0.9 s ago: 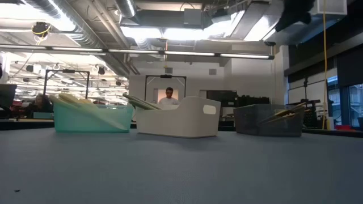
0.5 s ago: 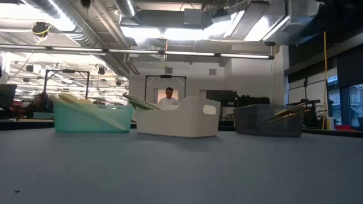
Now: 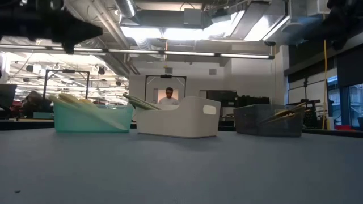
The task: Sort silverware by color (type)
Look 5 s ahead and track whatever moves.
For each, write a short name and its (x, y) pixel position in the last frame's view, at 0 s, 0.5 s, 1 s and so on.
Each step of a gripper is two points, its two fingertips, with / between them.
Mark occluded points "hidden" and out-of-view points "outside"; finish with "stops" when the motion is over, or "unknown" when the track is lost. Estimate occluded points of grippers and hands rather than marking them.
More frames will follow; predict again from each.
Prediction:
robot's left gripper: (103, 29)/(103, 28) (95, 30)/(94, 29) (95, 49)/(94, 49) (97, 55)/(97, 55) (98, 57)/(98, 56) stops
robot's right gripper: (303, 39)/(303, 39) (292, 31)/(292, 32) (282, 35)/(282, 35) (282, 29)/(282, 29) (278, 36)/(278, 37) (274, 54)/(274, 54) (274, 52)/(274, 52) (274, 69)/(274, 69) (278, 54)/(278, 54) (280, 62)/(280, 62) (280, 63)/(280, 63)

